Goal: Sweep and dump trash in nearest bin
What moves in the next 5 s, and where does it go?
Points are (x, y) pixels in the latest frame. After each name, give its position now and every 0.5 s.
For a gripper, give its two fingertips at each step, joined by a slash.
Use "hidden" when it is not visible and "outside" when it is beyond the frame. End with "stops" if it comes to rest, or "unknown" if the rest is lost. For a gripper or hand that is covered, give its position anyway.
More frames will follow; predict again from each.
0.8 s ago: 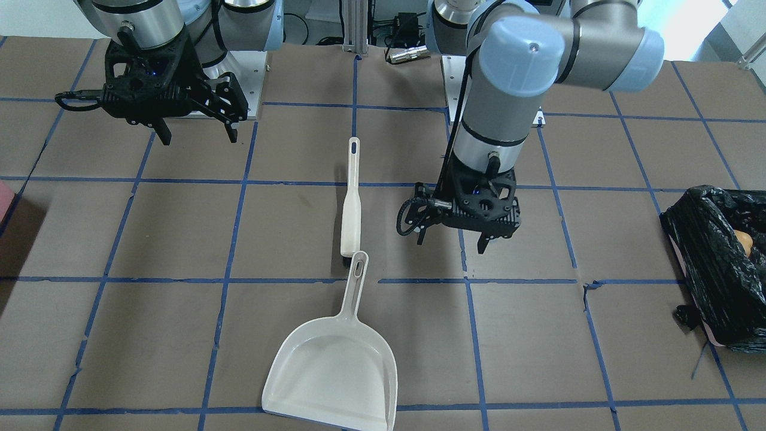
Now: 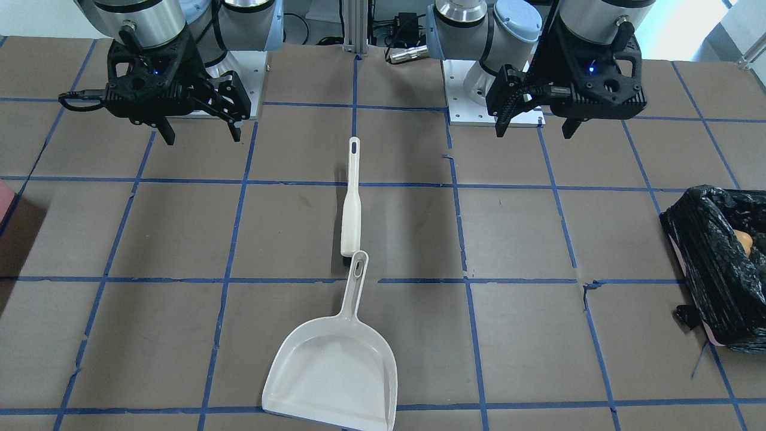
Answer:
robot's left gripper: (559, 136)/(497, 134) (553, 149)/(492, 147) (548, 159)/(488, 157) (545, 162)/(484, 160) (544, 165)/(484, 163) stops

